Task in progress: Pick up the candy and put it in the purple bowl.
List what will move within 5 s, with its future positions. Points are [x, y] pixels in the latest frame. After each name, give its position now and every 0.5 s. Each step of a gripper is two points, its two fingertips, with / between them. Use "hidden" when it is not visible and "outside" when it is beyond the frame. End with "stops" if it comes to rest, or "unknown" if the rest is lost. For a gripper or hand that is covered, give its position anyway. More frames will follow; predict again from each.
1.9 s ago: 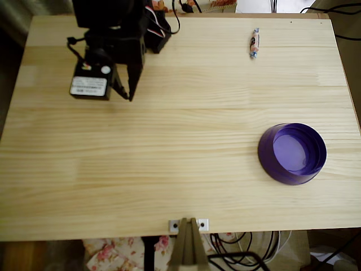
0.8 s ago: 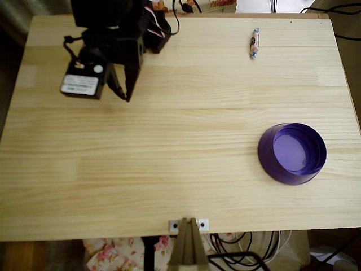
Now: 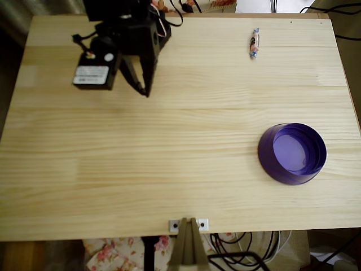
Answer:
gripper: [146, 96]/[146, 96] [171, 86]/[171, 86] [180, 69]/[180, 69] [207, 77]/[207, 77] [254, 87]/[254, 87] [273, 98]/[273, 98] [269, 75]/[268, 75] [264, 44]/[262, 44] [262, 27]/[258, 27] [261, 32]/[253, 32] [263, 34]/[253, 35]

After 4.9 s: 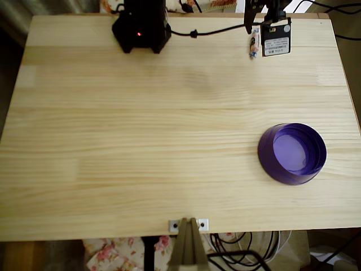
wrapped candy: [254, 43] [254, 43] [254, 43] [254, 43] [255, 43] [260, 44] [263, 44] [265, 45] [265, 46] [266, 46] [265, 53]
gripper: [261, 33]/[251, 34] [267, 30]/[257, 31] [275, 30]/[264, 33] [274, 32]/[262, 35] [270, 34]/[250, 38] [271, 38]/[255, 41] [269, 45]/[256, 47] [273, 46]/[260, 48] [273, 49]/[267, 50] [272, 47]/[266, 48] [264, 58]/[258, 58]

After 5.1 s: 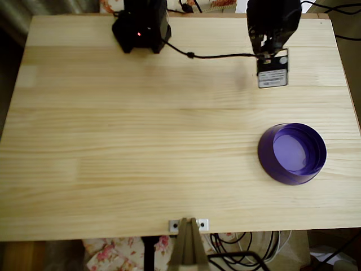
wrapped candy: [265, 55] hidden hidden [322, 120] [321, 139] [308, 148] [300, 152] stops
gripper: [270, 59]/[264, 59] [297, 67]/[290, 70] [315, 89]/[308, 93] [325, 117]/[318, 122] [323, 140]/[315, 145] [324, 139]/[315, 145] [317, 141]/[308, 146] [297, 135]/[297, 135] [247, 137]/[247, 137] [177, 120]/[176, 120] [139, 113]/[139, 113]

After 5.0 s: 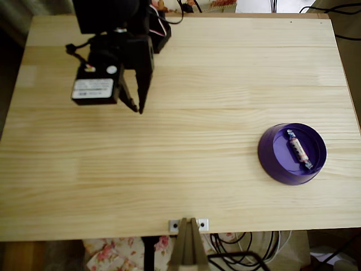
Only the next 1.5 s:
gripper: [139, 113]/[139, 113] [134, 116]/[134, 116] [131, 112]/[131, 112] [131, 112]/[131, 112]

